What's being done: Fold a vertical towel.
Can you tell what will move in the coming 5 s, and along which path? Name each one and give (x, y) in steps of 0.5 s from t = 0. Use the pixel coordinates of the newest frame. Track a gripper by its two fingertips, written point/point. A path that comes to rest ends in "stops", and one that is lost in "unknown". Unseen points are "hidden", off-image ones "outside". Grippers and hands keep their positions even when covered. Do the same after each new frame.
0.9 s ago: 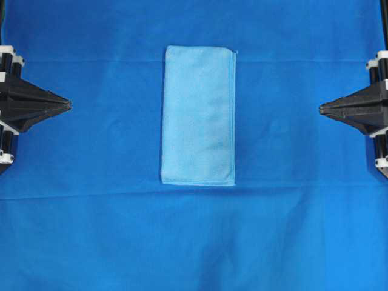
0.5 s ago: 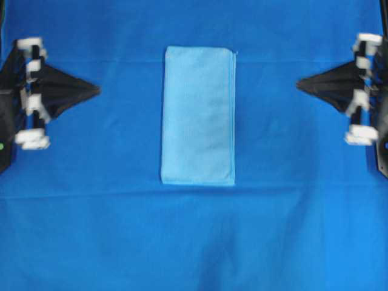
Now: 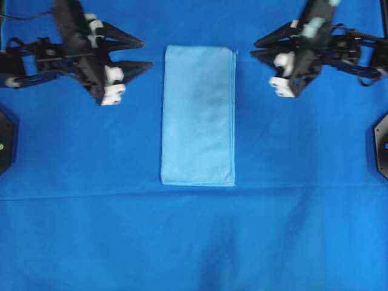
light blue towel: (199, 116) (199, 116) (198, 114) (199, 112) (201, 100) (203, 89) (204, 100) (204, 111) (204, 122) (203, 125) (203, 126)
robot's left gripper: (143, 42)/(153, 67) (159, 33)/(174, 59) (170, 45)/(176, 55) (175, 50)/(178, 55) (176, 34)/(179, 39) (176, 23)/(179, 29) (175, 47)/(177, 53) (175, 109)/(176, 116) (179, 129)/(180, 135) (180, 135)/(180, 155) (174, 158)/(171, 186)
robot's right gripper: (248, 61)/(258, 39) (226, 65)/(241, 38) (225, 64)/(236, 44) (228, 60)/(233, 51) (232, 45)/(238, 36) (231, 31)/(237, 21) (235, 50)/(240, 39) (234, 103)/(237, 91) (232, 126)/(234, 114) (232, 147)/(232, 133) (241, 180)/(238, 147)

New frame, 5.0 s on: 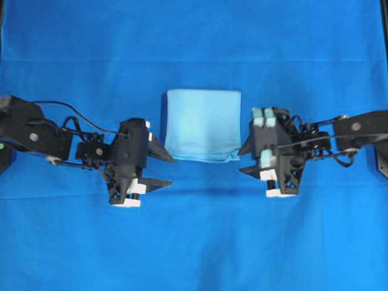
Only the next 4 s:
robot's left gripper: (175, 159)/(172, 186) (152, 142)/(147, 175) (91, 111)/(85, 148) (44, 99)/(41, 132) (40, 98)/(37, 130) stops
robot's right gripper: (241, 180)/(238, 148) (259, 167)/(255, 127) (322, 146)/(316, 100) (352, 138)/(348, 98) (347, 137)/(345, 99) stops

